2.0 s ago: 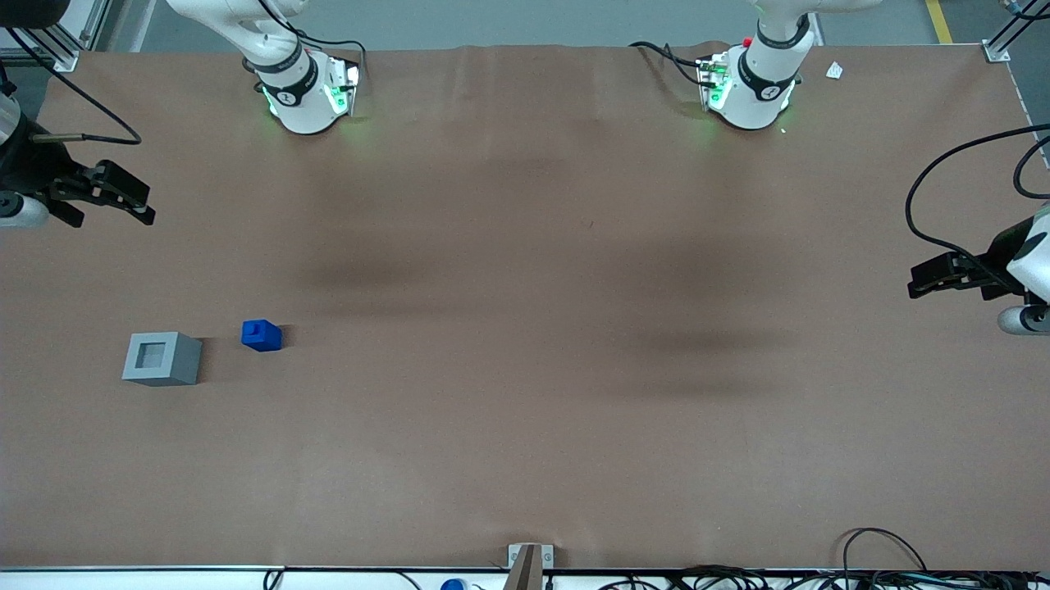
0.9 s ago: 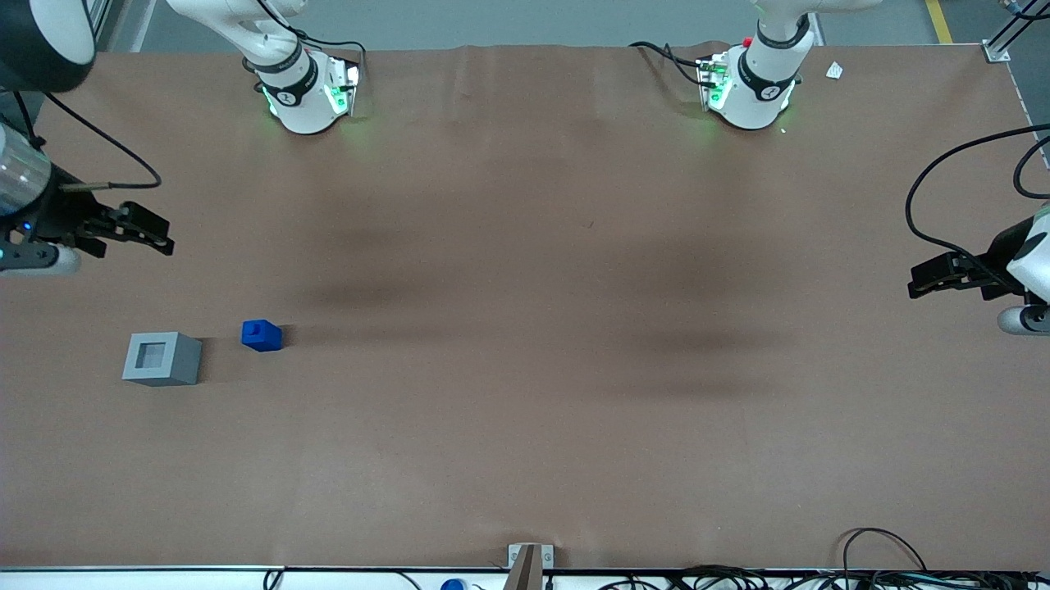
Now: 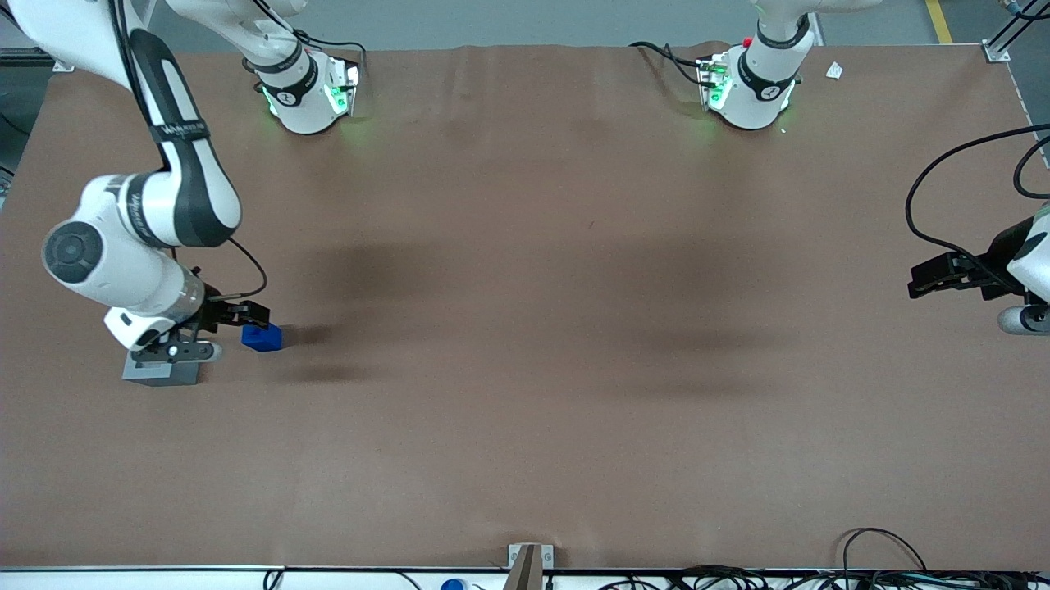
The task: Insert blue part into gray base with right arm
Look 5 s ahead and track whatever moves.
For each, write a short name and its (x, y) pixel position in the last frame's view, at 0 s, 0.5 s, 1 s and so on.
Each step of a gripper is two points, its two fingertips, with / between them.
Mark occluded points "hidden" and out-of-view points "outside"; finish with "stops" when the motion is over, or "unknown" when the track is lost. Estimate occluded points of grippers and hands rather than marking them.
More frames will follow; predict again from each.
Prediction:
blue block part: (261, 334) (261, 334) (261, 334) (261, 334) (251, 335) (233, 335) (215, 336) (195, 336) (176, 341) (164, 341) (147, 342)
gripper: (217, 327)/(264, 325) (229, 336)/(274, 333) (231, 335)/(272, 333) (238, 333)/(272, 331) (244, 333)/(267, 332) (232, 327)/(255, 327) (198, 332)/(223, 333) (175, 332)/(200, 333) (155, 336)/(181, 338) (143, 336)/(169, 338) (127, 338)/(153, 339)

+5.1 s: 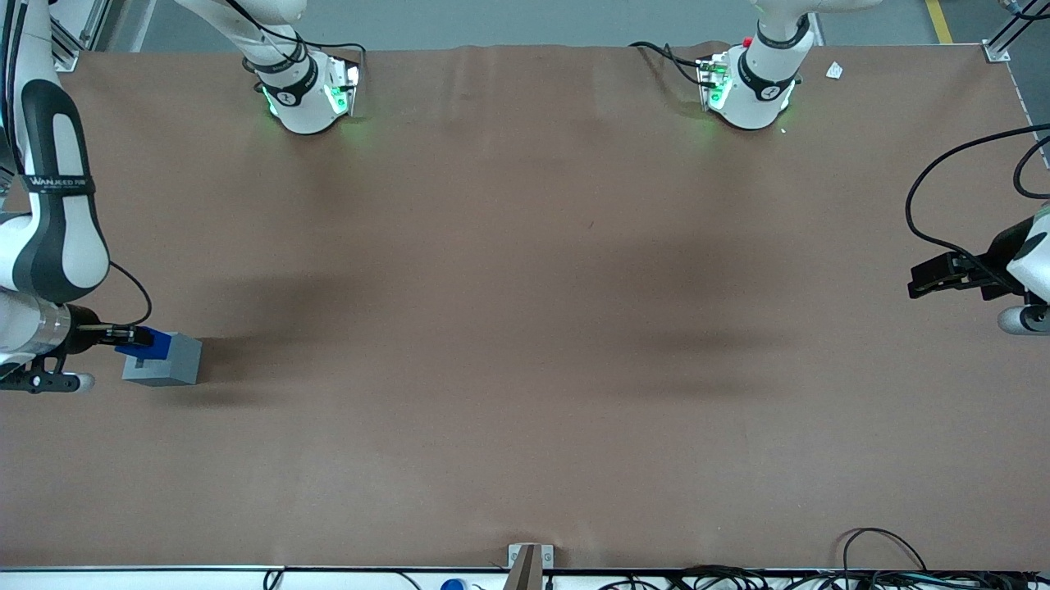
gripper: (125, 339)/(151, 340) (121, 346)/(146, 346) (120, 346)/(145, 346) (124, 346)/(148, 346) (120, 345)/(145, 345) (120, 349)/(145, 349) (120, 349)/(148, 349) (105, 350)/(151, 351) (75, 335)/(127, 333) (94, 298)/(155, 301) (113, 236)/(176, 237)

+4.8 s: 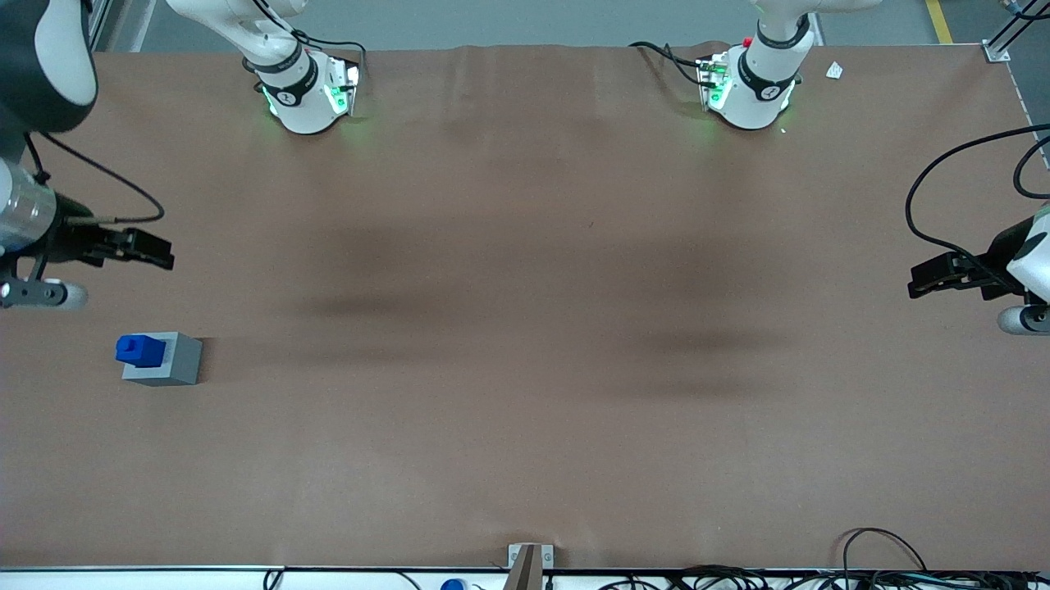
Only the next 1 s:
gripper: (107, 259)/(170, 261) (124, 192)/(186, 192) (109, 172)/(172, 173)

